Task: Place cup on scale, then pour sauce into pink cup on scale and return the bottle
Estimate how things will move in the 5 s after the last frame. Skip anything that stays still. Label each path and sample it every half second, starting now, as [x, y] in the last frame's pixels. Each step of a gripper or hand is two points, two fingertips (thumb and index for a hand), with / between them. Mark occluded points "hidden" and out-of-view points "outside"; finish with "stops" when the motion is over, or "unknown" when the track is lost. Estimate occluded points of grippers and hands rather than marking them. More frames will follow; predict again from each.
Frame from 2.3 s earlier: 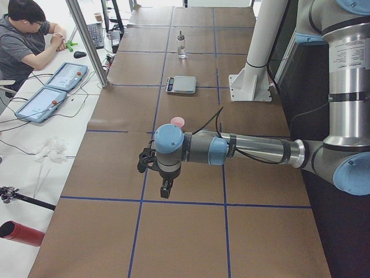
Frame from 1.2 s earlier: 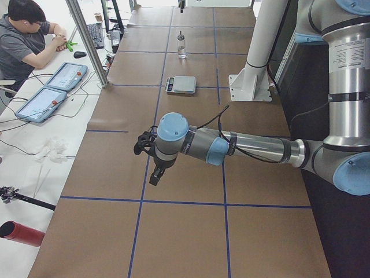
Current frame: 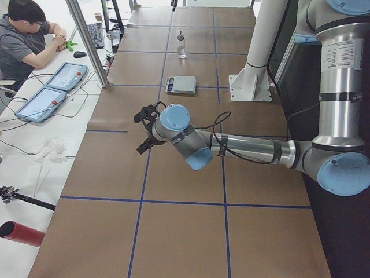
pink cup: hidden hidden [177, 126] [177, 126] [177, 126] [177, 126] [177, 124] [177, 118] [176, 102] [175, 87] [174, 74]
robot's left gripper: [144, 148]/[159, 135] [152, 143]/[160, 128] [166, 133]/[169, 123] [175, 130]/[176, 122] [174, 131]/[175, 125] [175, 130]/[176, 126] [176, 129]/[177, 127] [176, 122]/[176, 121] [175, 95]/[175, 95] [175, 78]/[175, 77] [175, 76]/[175, 75]

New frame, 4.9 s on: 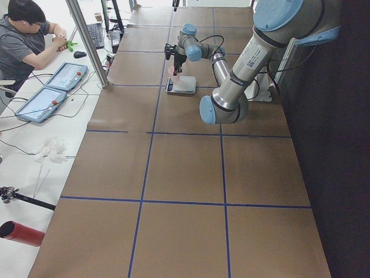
pink cup: [174, 74] [177, 74] [180, 75] [185, 77] [185, 77] hidden hidden hidden hidden [185, 77] [185, 77]
robot's left gripper: [175, 75]/[175, 75] [177, 76]/[177, 76] [183, 79]/[183, 78] [185, 79]/[185, 77] [186, 78]/[186, 68] [180, 83]/[183, 72] [155, 108]/[165, 99] [144, 153]/[155, 139] [156, 191]/[163, 172] [167, 194]/[172, 173] [166, 190]/[172, 170]
robot's right gripper: [175, 11]/[173, 7] [175, 11]/[173, 7] [175, 11]/[173, 7] [175, 12]/[173, 7] [175, 12]/[173, 7] [175, 11]/[173, 6] [175, 9]/[173, 5] [179, 13]/[179, 11] [191, 24]/[190, 21] [198, 38]/[198, 32] [194, 49]/[193, 43]

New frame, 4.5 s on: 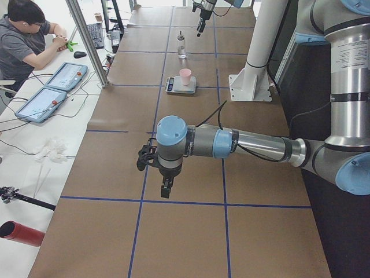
clear glass sauce bottle: [182, 46] [182, 46] [182, 46] [182, 46] [182, 46] [182, 46] [182, 46] [182, 46] [181, 44] [179, 41] [176, 40]
human hand on the left: [64, 38]/[68, 41] [64, 38]/[68, 41] [64, 38]/[68, 41] [64, 38]/[68, 41] [64, 38]/[68, 41] [64, 38]/[68, 41] [53, 36]/[55, 37] [32, 32]/[32, 30] [25, 32]/[26, 29] [27, 33]/[33, 30] [27, 33]/[33, 30]
human hand on the right: [60, 46]/[58, 50] [60, 46]/[58, 50] [60, 46]/[58, 50] [60, 46]/[58, 50] [60, 46]/[58, 50] [60, 46]/[58, 50] [58, 48]/[57, 52] [53, 50]/[54, 54] stops
robot's right gripper: [198, 39]/[198, 33] [193, 50]/[193, 44] [189, 51]/[189, 45] [185, 48]/[185, 42] [182, 47]/[182, 40] [180, 49]/[181, 42] [180, 50]/[180, 43] [179, 51]/[180, 44] [178, 50]/[179, 45] [177, 46]/[176, 40] [172, 44]/[170, 37]

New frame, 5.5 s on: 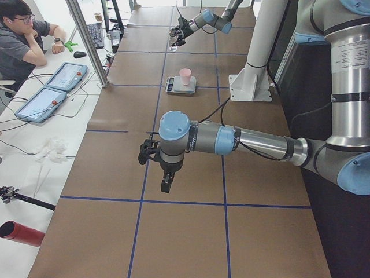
clear glass sauce bottle: [173, 41] [179, 50] [181, 54] [180, 54] [178, 53] stops
robot's right gripper: [172, 47]/[170, 40] [176, 56]/[175, 46] [177, 58]/[175, 50] [176, 57]/[175, 49] [175, 55]/[174, 48] stops

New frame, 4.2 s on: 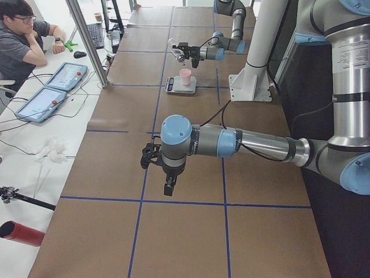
clear glass sauce bottle: [177, 52] [177, 52] [177, 52] [177, 51] [177, 51] [176, 52] [177, 52] [179, 52] [181, 49] [182, 46] [182, 45]
robot's right gripper: [174, 53]/[173, 47] [174, 52]/[173, 46] [174, 52]/[173, 46] [174, 52]/[173, 46] [174, 53]/[172, 46] [174, 57]/[173, 48] [176, 60]/[174, 51] [177, 59]/[176, 52] [179, 51]/[178, 46] [179, 49]/[179, 45] [180, 49]/[180, 44]

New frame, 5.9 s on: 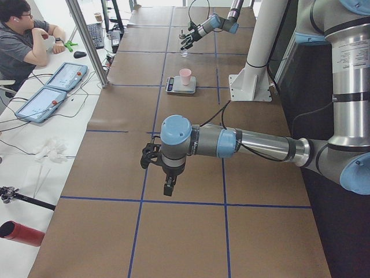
human hand on the left: [40, 34]/[46, 37] [32, 29]/[34, 27] [24, 24]/[22, 16] [22, 23]/[18, 15] [20, 22]/[17, 15] [19, 22]/[16, 14] [18, 23]/[15, 15] [17, 23]/[14, 16] [16, 24]/[13, 17] [15, 27]/[11, 22] [14, 29]/[10, 25]
robot's right gripper: [181, 49]/[180, 44] [181, 49]/[181, 44] [181, 49]/[181, 42] [182, 49]/[182, 42] [187, 50]/[187, 43] [191, 47]/[190, 41] [186, 41]/[184, 34] [181, 22]/[178, 16] [179, 2]/outside outside [187, 1]/outside

